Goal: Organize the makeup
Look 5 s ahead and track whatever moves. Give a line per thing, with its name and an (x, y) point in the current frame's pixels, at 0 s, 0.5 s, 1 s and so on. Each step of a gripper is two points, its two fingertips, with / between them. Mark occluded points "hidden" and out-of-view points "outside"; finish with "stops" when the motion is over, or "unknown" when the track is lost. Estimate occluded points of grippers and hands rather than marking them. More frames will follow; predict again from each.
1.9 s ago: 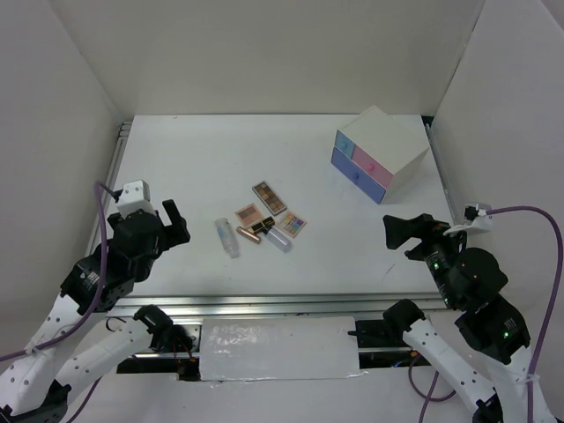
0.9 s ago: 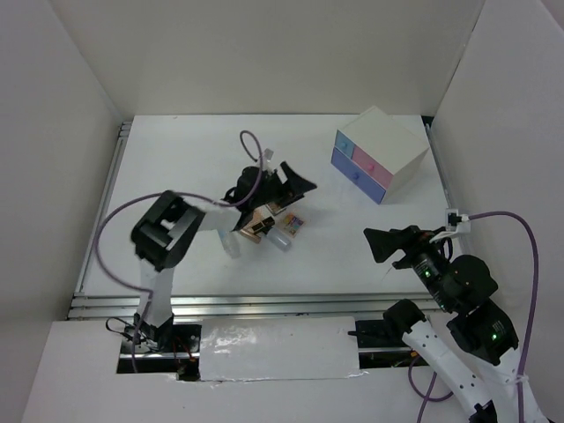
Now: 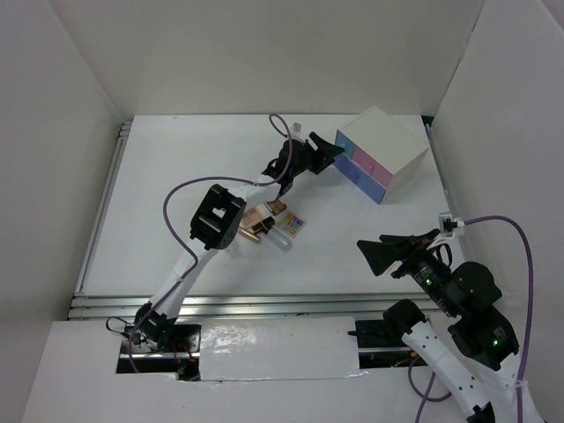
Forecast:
small light blue drawer: (352, 140) (352, 140) (352, 140) (352, 140) (349, 141) (343, 144) (331, 147) (326, 148) stops
robot's left gripper: (333, 160)/(343, 149) (336, 152)/(343, 143) (337, 146)/(342, 139) (341, 144)/(344, 138) (343, 146)/(346, 142) (332, 151)/(334, 147) (311, 159)/(314, 155) (293, 174)/(304, 158) (235, 172)/(259, 155) (148, 224)/(182, 209) (141, 229)/(175, 216)
robot's right gripper: (358, 237)/(379, 232) (359, 236)/(380, 231) (358, 236)/(380, 231) (358, 236)/(380, 231) (357, 236)/(379, 231) (357, 236)/(379, 231) (358, 234)/(381, 230) (353, 231)/(376, 228) (317, 225)/(343, 227) (257, 223)/(271, 215) (229, 232)/(242, 221)

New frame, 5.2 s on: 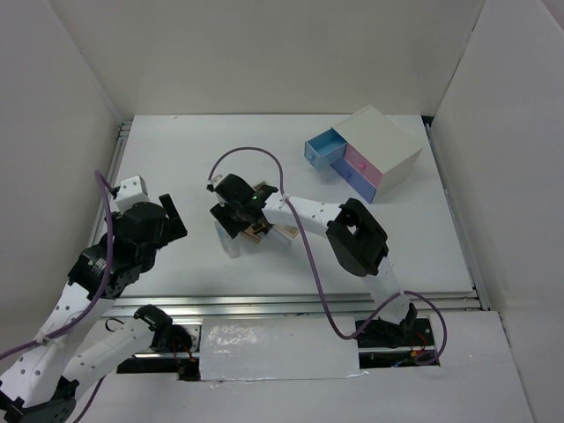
rose gold lipstick tube: (248, 234) (248, 235) (249, 235) (264, 213) (335, 132) (327, 149) (325, 152) hidden hidden hidden hidden
robot's right gripper: (230, 232)/(243, 221) (238, 234)/(248, 225) (246, 239)/(252, 234) (249, 210)/(255, 206) (334, 117)/(341, 119) (328, 126)/(337, 131) (309, 130)/(323, 134) (262, 210)/(282, 207) (263, 207)/(282, 210) (262, 217)/(276, 220) (265, 218)/(272, 220)

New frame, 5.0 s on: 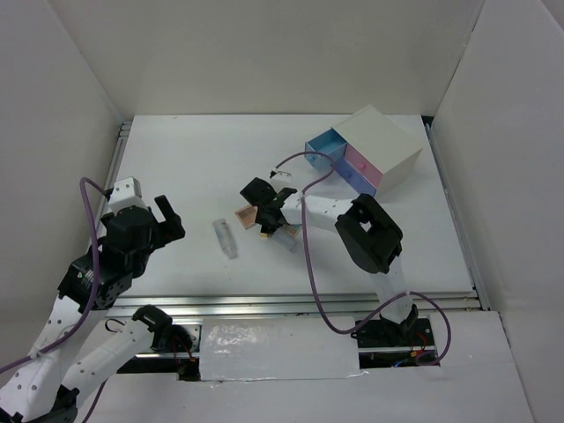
small light blue drawer: (326, 148) (326, 148) (326, 148) (326, 148) (326, 148) (326, 148) hidden hidden hidden (345, 138) (345, 138)
black and gold lipstick: (268, 227) (266, 210) (330, 126) (324, 142) (321, 149) hidden hidden hidden hidden hidden hidden
robot's right gripper: (265, 218)/(272, 220) (261, 196)/(268, 198) (334, 109)/(341, 114) (321, 131)/(338, 141) (296, 149)/(297, 149) (312, 145)/(313, 145) (322, 144)/(323, 144) (334, 139)/(334, 139) (337, 139)/(338, 139) (335, 172)/(348, 167) (358, 175)/(365, 171)

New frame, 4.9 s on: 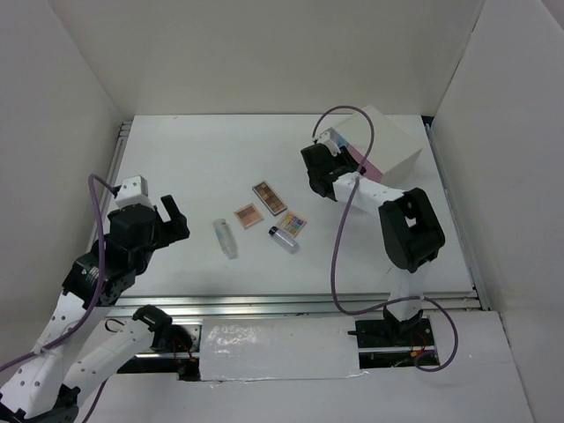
pink drawer: (370, 161) (370, 161) (370, 161) (369, 162) (363, 164) (355, 167) (349, 170) (347, 171) (343, 174) stops
robot's right gripper: (358, 172)/(366, 168) (357, 166)/(366, 160) (358, 170)/(367, 163) (363, 166)/(366, 164) (358, 168)/(362, 165) (341, 176)/(345, 174) (336, 180)/(340, 178) (332, 181)/(337, 179) (313, 188)/(331, 183) (280, 221)/(307, 209) (273, 237)/(285, 230)

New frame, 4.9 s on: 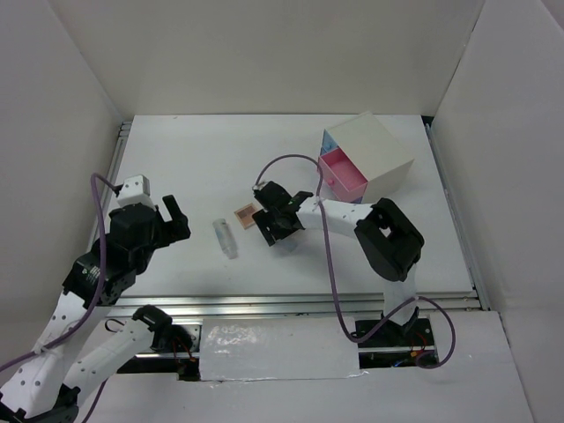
clear bottle with black cap: (284, 239) (281, 236) (325, 162) (342, 160) (344, 172) (344, 174) (344, 174) (344, 174) hidden hidden hidden
robot's left gripper: (152, 225)/(187, 216) (152, 225)/(186, 216) (152, 225)/(186, 216) (153, 225)/(187, 216) (155, 224)/(189, 216) (138, 229)/(172, 216) (133, 232)/(166, 217) (136, 231)/(169, 217) (141, 227)/(175, 215) (145, 226)/(178, 216) (146, 226)/(179, 216)
robot's right gripper: (272, 240)/(290, 230) (271, 232)/(281, 227) (313, 154)/(325, 150) (334, 149)/(346, 144) (323, 152)/(353, 141) (211, 219)/(240, 206) (222, 240)/(231, 236) (244, 207)/(256, 199) (332, 166)/(344, 158) (341, 172)/(353, 164) (333, 154)/(337, 152)

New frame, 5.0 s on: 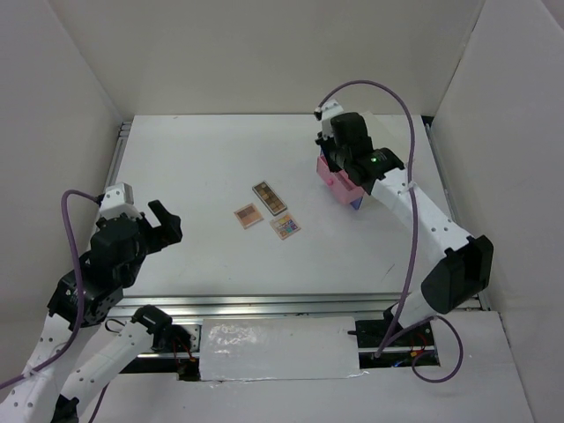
pink drawer: (343, 174) (346, 174) hidden hidden (364, 167) stops
robot's left gripper: (146, 226)/(179, 216) (147, 226)/(180, 216) (147, 226)/(180, 216) (147, 226)/(181, 216) (224, 216)/(247, 207) (317, 189)/(333, 177) (334, 190)/(344, 180) (336, 183)/(343, 174) (338, 181)/(343, 172) stops
robot's right gripper: (330, 156)/(333, 155) (327, 178)/(327, 178) (345, 167)/(345, 167) (354, 161)/(354, 161) (342, 155)/(374, 156) (350, 202)/(372, 201) (354, 234)/(366, 222) (345, 246)/(355, 231) (341, 245)/(352, 231) stops

